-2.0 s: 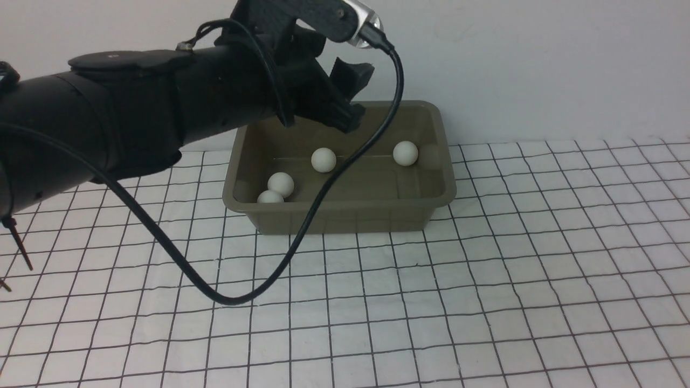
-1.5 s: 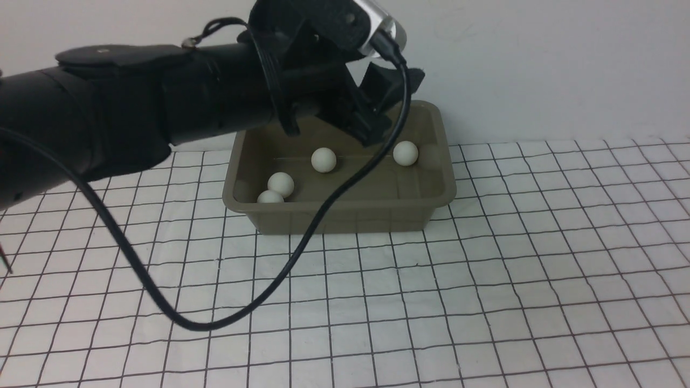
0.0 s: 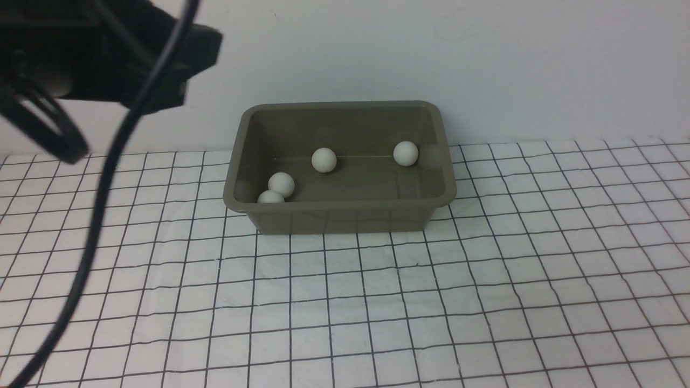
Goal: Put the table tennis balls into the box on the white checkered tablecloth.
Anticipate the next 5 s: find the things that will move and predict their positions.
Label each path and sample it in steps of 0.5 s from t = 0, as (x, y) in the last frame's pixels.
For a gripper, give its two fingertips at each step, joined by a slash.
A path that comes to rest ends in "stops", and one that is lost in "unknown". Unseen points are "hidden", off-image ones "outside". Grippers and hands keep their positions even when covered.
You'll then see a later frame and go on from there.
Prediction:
robot's left gripper: (169, 18)/(224, 45) outside/(21, 186) outside/(8, 335) outside stops

